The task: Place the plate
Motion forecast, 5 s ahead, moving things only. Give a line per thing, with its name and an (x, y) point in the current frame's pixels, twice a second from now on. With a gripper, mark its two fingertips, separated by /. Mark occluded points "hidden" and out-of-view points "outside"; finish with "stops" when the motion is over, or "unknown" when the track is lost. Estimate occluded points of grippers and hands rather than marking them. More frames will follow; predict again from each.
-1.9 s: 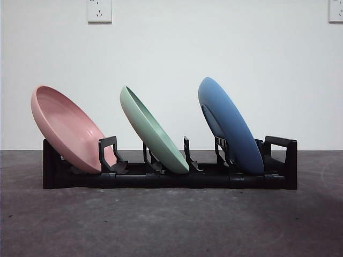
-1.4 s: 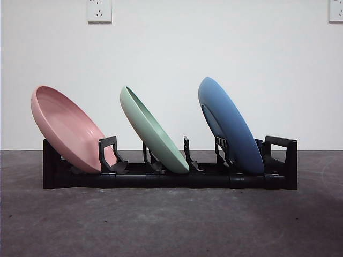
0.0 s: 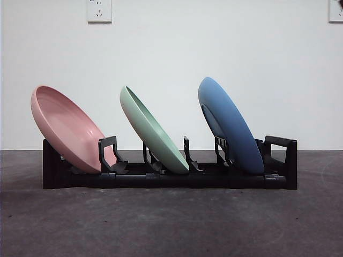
blue plate: (231, 126) (231, 126) (231, 126) (231, 126) (228, 121) (231, 65) (244, 21) (248, 78) (193, 169) (169, 206) (165, 213)
left gripper: outside (6, 36)/(0, 47) (16, 25)/(0, 37) (16, 24)/(0, 36) (16, 24)/(0, 36) (16, 24)/(0, 36) (16, 24)/(0, 36) (16, 24)/(0, 36) (16, 24)/(0, 36) (16, 23)/(0, 36) (19, 22)/(0, 34)
right gripper: (340, 5)/(342, 17) (292, 22)/(310, 37) (234, 30)/(257, 45) (197, 77)/(219, 84) (200, 87)/(207, 86) outside outside (219, 63)/(225, 56) (158, 184)/(165, 172) (138, 236)/(151, 217) (153, 173)/(172, 162)

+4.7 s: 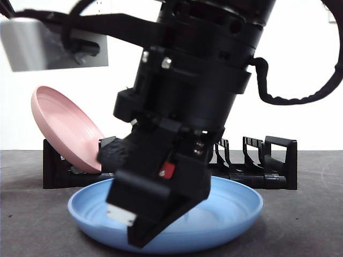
pink plate: (73, 130) (73, 130) (73, 130) (73, 130) (73, 130) (70, 128) (62, 112) (49, 91) (39, 71) (31, 71) (44, 127)
left gripper: (17, 23)/(0, 35) (20, 21)/(0, 34) (24, 21)/(0, 32) (44, 57)/(13, 61) (60, 92)/(32, 92) (51, 90)/(37, 89) (36, 76)/(32, 76) (20, 56)/(16, 57) outside outside outside
right gripper: (136, 245)/(153, 225) (164, 128)/(185, 122) (288, 77)/(310, 76) (323, 52)/(342, 52) (326, 54)/(342, 54) (329, 56)/(342, 57) (332, 60)/(342, 60) stops

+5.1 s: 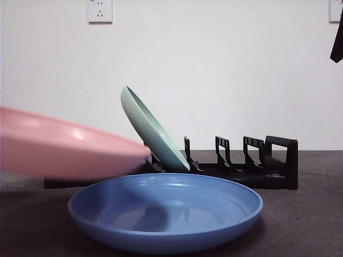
pink plate: (48, 141) (103, 166) (152, 194) (163, 203) stops
green plate: (153, 131) (153, 131) (153, 131) (153, 131) (153, 131) (153, 131) (153, 131) (153, 131) (153, 130) (149, 113) (137, 53)
left gripper: outside (47, 154)/(40, 159) (76, 173)/(70, 178) (95, 184)/(66, 197) (73, 95)/(28, 122) outside outside outside outside outside outside
right gripper: (334, 61)/(342, 62) (334, 61)/(342, 62) (334, 61)/(342, 62) (338, 64)/(342, 64) (329, 62)/(342, 63) (254, 71)/(275, 81) (133, 57)/(155, 69) (104, 71)/(128, 82) (110, 96)/(130, 97) (117, 79)/(123, 77) (105, 11)/(111, 10)

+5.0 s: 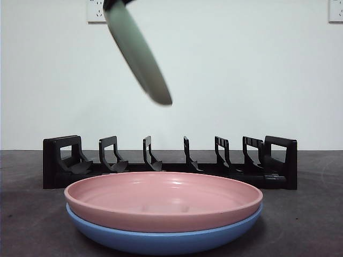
green plate: (137, 53) (131, 61) (143, 98) (159, 157) (166, 188) stops
right gripper: (106, 10)/(111, 9) (99, 42)/(106, 35) (123, 95)/(129, 85) (154, 167)/(158, 156) (158, 191)/(162, 178) (166, 41)/(178, 44) (256, 36)/(272, 40) (302, 38)/(311, 40) (304, 36)/(307, 37) stops

